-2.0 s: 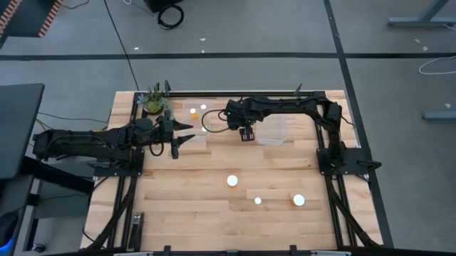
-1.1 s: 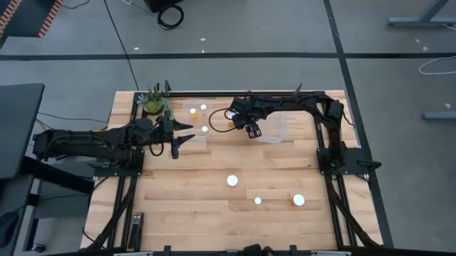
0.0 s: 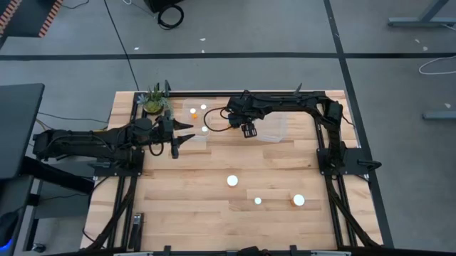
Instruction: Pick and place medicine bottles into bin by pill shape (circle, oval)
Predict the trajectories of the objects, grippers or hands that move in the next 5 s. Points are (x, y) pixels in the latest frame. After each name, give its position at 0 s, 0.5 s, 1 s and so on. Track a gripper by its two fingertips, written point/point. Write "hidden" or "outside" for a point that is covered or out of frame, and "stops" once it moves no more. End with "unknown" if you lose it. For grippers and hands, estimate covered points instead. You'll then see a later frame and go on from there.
large orange pill bottle: (232, 120) hidden (232, 120) (232, 120) (233, 119) (234, 118) (235, 114) (242, 109) (254, 105) (270, 111) (274, 112)
robot's right gripper: (244, 125)/(242, 114) (228, 119)/(229, 109) (228, 123)/(230, 110) (229, 125)/(231, 113) (230, 124)/(232, 114) (231, 124)/(233, 116) (231, 117)/(233, 109) (239, 117)/(241, 108) (251, 111)/(255, 102) (266, 113)/(271, 106) (270, 114)/(277, 108)

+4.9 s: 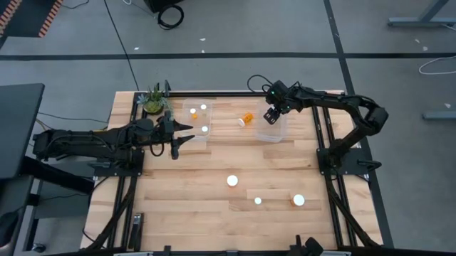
robot's left gripper: (193, 127)/(195, 135) (193, 127)/(195, 135) (193, 127)/(195, 135) (188, 128)/(190, 137) (181, 129)/(183, 137) stops
robot's right gripper: (270, 114)/(276, 108) (269, 111)/(277, 103) (245, 112)/(250, 102) (239, 122)/(240, 111) (240, 127)/(237, 115) (243, 132)/(238, 119) (245, 128)/(241, 117) (243, 127)/(239, 119) (242, 126)/(238, 117) (246, 119)/(247, 109) (258, 121)/(263, 112)

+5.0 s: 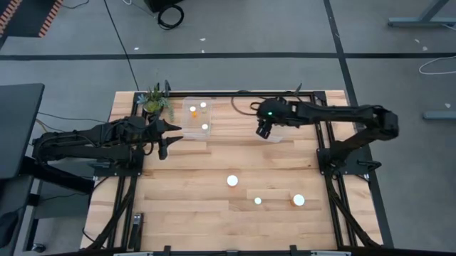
robot's right gripper: (258, 121)/(263, 112) (264, 127)/(269, 120) (264, 128)/(270, 121) (264, 128)/(270, 120) (269, 176)/(273, 167) (295, 207)/(301, 196) (307, 213)/(315, 203) (295, 208)/(305, 196) (295, 204)/(302, 195) (291, 181)/(297, 173) (278, 143)/(284, 135)

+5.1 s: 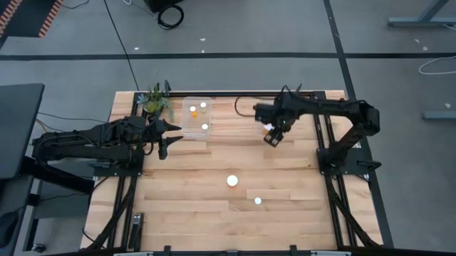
robot's right gripper: (277, 138)/(283, 130) (266, 124)/(271, 117) (261, 116)/(265, 108) (262, 117)/(266, 109) (262, 120)/(266, 113) (261, 119)/(266, 110) (248, 133)/(253, 122) (227, 175)/(228, 162) (229, 187)/(228, 175) (235, 188)/(234, 177) (237, 180)/(237, 170)

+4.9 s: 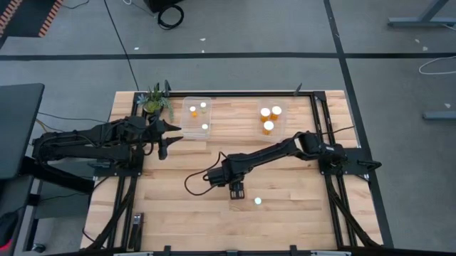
robot's right gripper: (236, 185)/(235, 175) (244, 149)/(245, 140) (272, 130)/(277, 123) (276, 132)/(281, 125) (273, 133)/(278, 126) (270, 132)/(274, 125) (273, 133)/(278, 126) (272, 135)/(277, 128) (270, 132)/(275, 124) (254, 156)/(256, 145) (252, 196)/(252, 183)

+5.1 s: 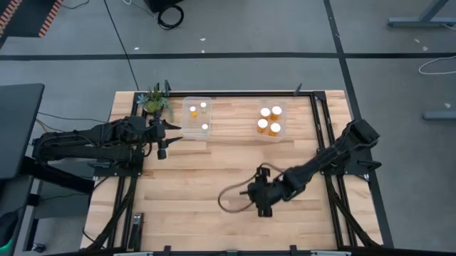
robot's left gripper: (182, 128)/(183, 137) (182, 128)/(183, 136) (182, 128)/(183, 137) (182, 128)/(183, 137) (182, 128)/(183, 136) (184, 125)/(185, 134) (192, 129)/(194, 137) (194, 130)/(195, 138) (195, 129)/(196, 138) (198, 123)/(200, 132) (209, 132)/(210, 140)
robot's right gripper: (252, 200)/(252, 188) (254, 206)/(255, 193) (257, 206)/(257, 198) (250, 193)/(250, 186) (229, 159)/(230, 153) (215, 133)/(215, 127) (218, 139)/(219, 134) (219, 140)/(219, 134) (222, 131)/(223, 122) (229, 135)/(229, 126) (244, 129)/(245, 119)

